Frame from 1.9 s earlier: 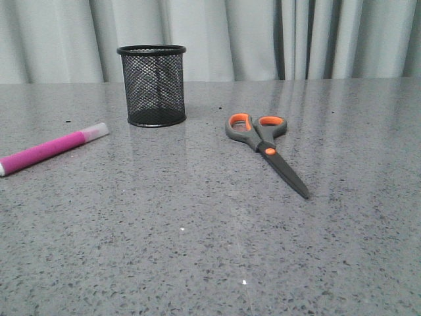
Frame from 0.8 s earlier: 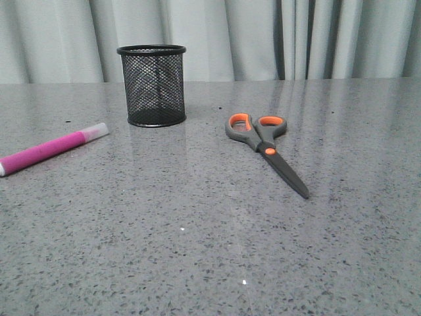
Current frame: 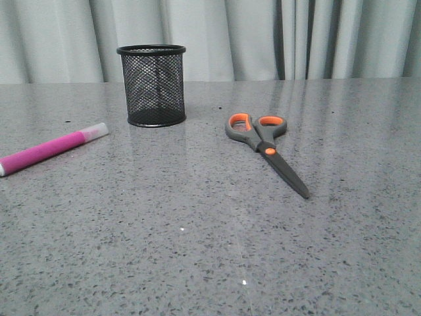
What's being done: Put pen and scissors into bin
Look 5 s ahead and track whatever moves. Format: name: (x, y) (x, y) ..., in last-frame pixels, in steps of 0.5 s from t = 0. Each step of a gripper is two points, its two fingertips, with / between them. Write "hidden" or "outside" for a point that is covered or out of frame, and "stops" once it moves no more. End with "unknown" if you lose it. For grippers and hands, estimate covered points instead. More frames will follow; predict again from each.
pink pen with clear cap: (53, 147) (53, 147) (53, 147) (53, 147) (53, 147) (53, 147) (53, 147) (53, 147) (50, 145) (62, 57) (103, 5)
left gripper: outside outside outside outside outside outside (52, 117)/(31, 114) (73, 136)/(53, 130) (73, 144)/(63, 137) outside outside

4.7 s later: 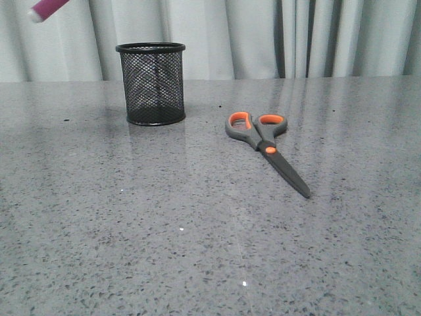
pink pen with clear cap: (71, 0) (124, 8) (158, 33) (159, 67) (157, 74) stops
left gripper: outside outside (172, 9)/(161, 5) (179, 15)/(160, 13) outside outside outside outside outside outside outside
right gripper: outside outside outside outside outside (371, 91)/(411, 100) (320, 104)/(364, 105) (270, 117)/(316, 111) (244, 133)/(290, 125) (237, 149)/(280, 142) (245, 146)/(275, 139)

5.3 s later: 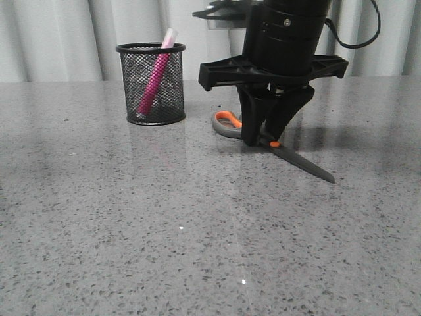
pink pen with clear cap: (157, 74) (157, 74) (157, 74) (157, 74) (157, 74) (157, 74) (157, 74) (155, 74) (149, 72) stops
grey and orange scissors: (265, 140) (236, 53) (198, 0) (172, 0) (156, 8) (158, 27) (156, 38) (150, 52) (139, 55) stops
right gripper: (250, 144)/(272, 138) outside outside outside outside (155, 28)/(146, 22) (152, 32)/(143, 26) (152, 36)/(140, 27) (154, 18)/(139, 10) outside outside

